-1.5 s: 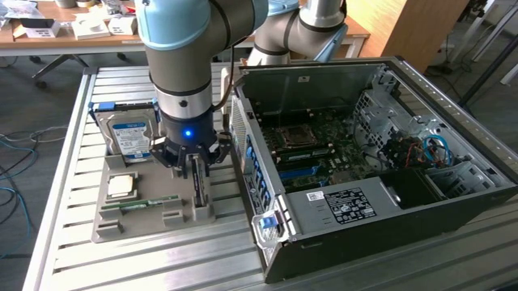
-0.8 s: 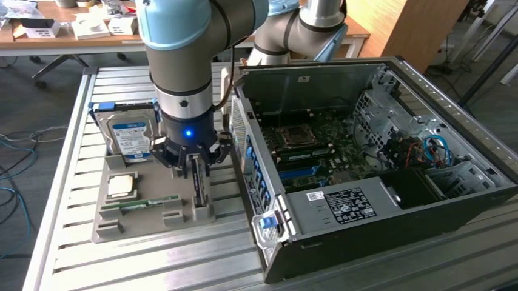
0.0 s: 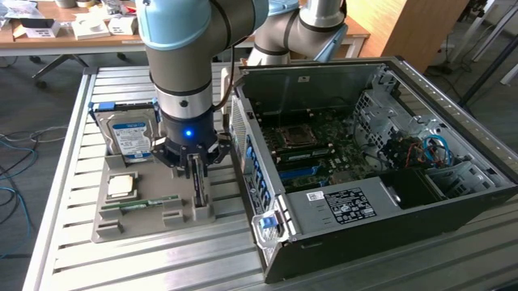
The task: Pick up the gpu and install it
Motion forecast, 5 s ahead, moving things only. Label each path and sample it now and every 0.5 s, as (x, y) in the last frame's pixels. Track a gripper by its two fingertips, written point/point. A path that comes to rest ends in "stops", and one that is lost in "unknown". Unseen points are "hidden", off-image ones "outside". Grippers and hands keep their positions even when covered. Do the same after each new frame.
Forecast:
graphics card with black cooler: (197, 177) (197, 177) (197, 177) (197, 177) (197, 177) (197, 177) (197, 177) (197, 176) (196, 174) (196, 170) (195, 165)
black two-finger gripper: (189, 178)/(206, 176) (190, 178)/(204, 176) (192, 178)/(203, 176) (192, 178)/(202, 177) (193, 178)/(202, 177) (193, 178)/(202, 177) (193, 178)/(202, 177) (193, 177)/(202, 176) (192, 174)/(201, 174) (192, 171)/(201, 170) (191, 166)/(200, 165)

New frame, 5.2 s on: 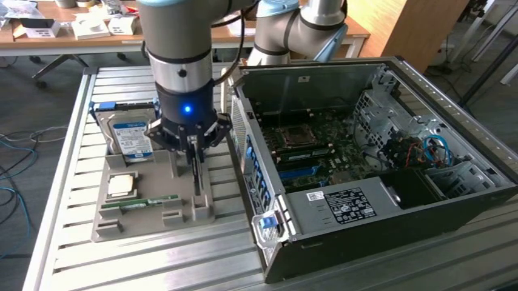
graphics card with black cooler: (195, 162) (194, 156) (194, 150) (193, 144) (193, 138) (192, 131) (192, 125) (191, 119) (191, 111) (190, 103) (190, 99)
black two-finger gripper: (191, 163)/(200, 162) (190, 157)/(199, 157) (190, 151)/(199, 151) (189, 145)/(199, 145) (188, 139)/(198, 139) (188, 133)/(197, 132) (187, 127)/(197, 126) (186, 121)/(196, 120) (185, 113)/(195, 112) (184, 106)/(195, 105) (184, 101)/(195, 101)

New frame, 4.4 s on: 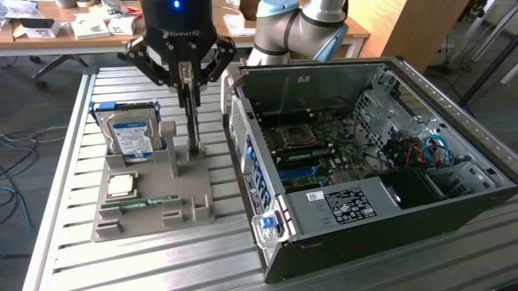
graphics card with black cooler: (190, 104) (190, 100) (189, 95) (189, 91) (189, 87) (188, 86) (188, 86) (191, 86) (194, 86) (200, 85) (208, 85)
black two-finger gripper: (185, 107)/(195, 106) (184, 102)/(195, 101) (184, 98)/(195, 97) (183, 93)/(194, 93) (183, 90)/(194, 89) (182, 89)/(194, 88) (183, 88)/(194, 87) (185, 88)/(197, 87) (188, 88)/(200, 87) (194, 88)/(205, 87) (202, 87)/(213, 86)

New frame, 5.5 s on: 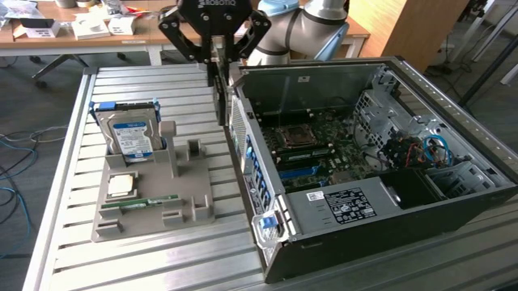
graphics card with black cooler: (219, 83) (227, 83) (234, 82) (242, 82) (249, 81) (256, 81) (263, 81) (270, 81) (278, 80) (287, 80) (295, 79)
black two-finger gripper: (212, 86)/(223, 85) (220, 85)/(231, 84) (228, 85)/(239, 84) (236, 84)/(247, 83) (242, 84)/(254, 83) (249, 83)/(261, 82) (256, 83)/(267, 82) (263, 82)/(274, 82) (271, 82)/(282, 81) (279, 81)/(291, 80) (287, 81)/(299, 80)

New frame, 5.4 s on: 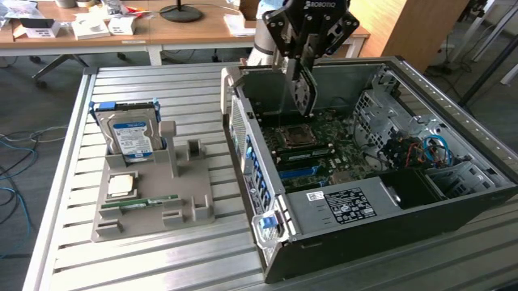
graphics card with black cooler: (301, 78) (309, 78) (316, 77) (323, 77) (329, 77) (334, 76) (339, 75) (344, 75) (349, 75) (353, 74) (358, 74)
black two-finger gripper: (294, 80)/(305, 79) (302, 79)/(313, 79) (309, 79)/(320, 78) (316, 78)/(327, 78) (322, 78)/(333, 77) (328, 78)/(338, 77) (333, 77)/(343, 76) (339, 77)/(348, 76) (344, 76)/(353, 76) (349, 76)/(358, 75) (354, 76)/(363, 75)

